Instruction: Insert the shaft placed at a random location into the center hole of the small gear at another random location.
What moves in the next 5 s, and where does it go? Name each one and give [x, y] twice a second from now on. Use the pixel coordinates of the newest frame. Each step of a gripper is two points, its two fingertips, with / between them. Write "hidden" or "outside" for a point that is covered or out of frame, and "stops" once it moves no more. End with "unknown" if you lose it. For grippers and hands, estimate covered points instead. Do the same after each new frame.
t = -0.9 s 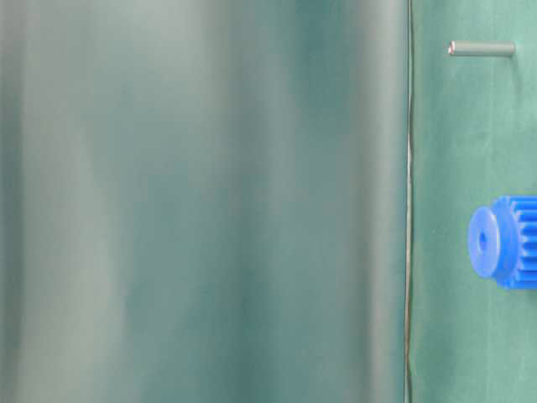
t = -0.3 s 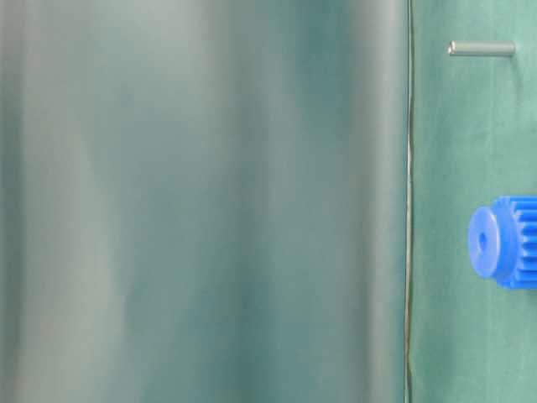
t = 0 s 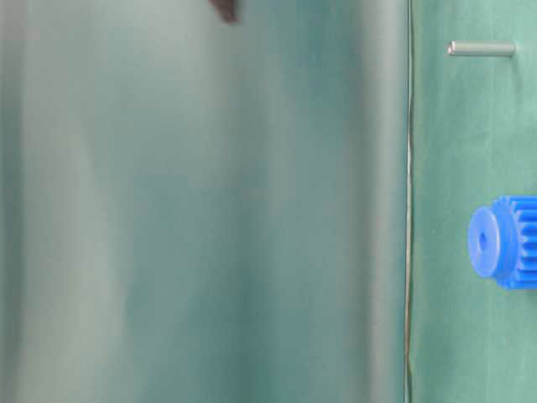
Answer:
silver metal shaft: [481, 49] [481, 49] [481, 49] [479, 49] [472, 53] [379, 57] [390, 113] [397, 182] [399, 240] [430, 241] [445, 243]
black robot gripper: [230, 20]/[223, 12] [372, 53]/[352, 49] [455, 60]/[428, 56] [460, 60]/[447, 58] [449, 65]/[440, 63] [354, 67]/[349, 65] [364, 125]/[359, 122] [369, 194]/[365, 191] [370, 253]/[366, 249] [402, 254]/[397, 251] [416, 257]/[411, 253]

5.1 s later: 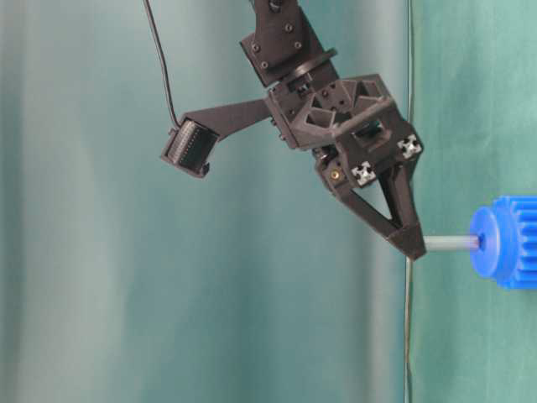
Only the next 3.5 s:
silver metal shaft: [447, 243] [429, 242] [421, 242] [450, 245] [442, 244] [433, 244] [458, 243] hidden
black robot gripper: [418, 258]/[413, 254] [398, 256]/[394, 253] [390, 256]/[385, 253] [419, 261]/[414, 258] [413, 261]/[408, 258] [403, 261]/[398, 258] [429, 262]/[423, 258] [468, 259]/[462, 256]

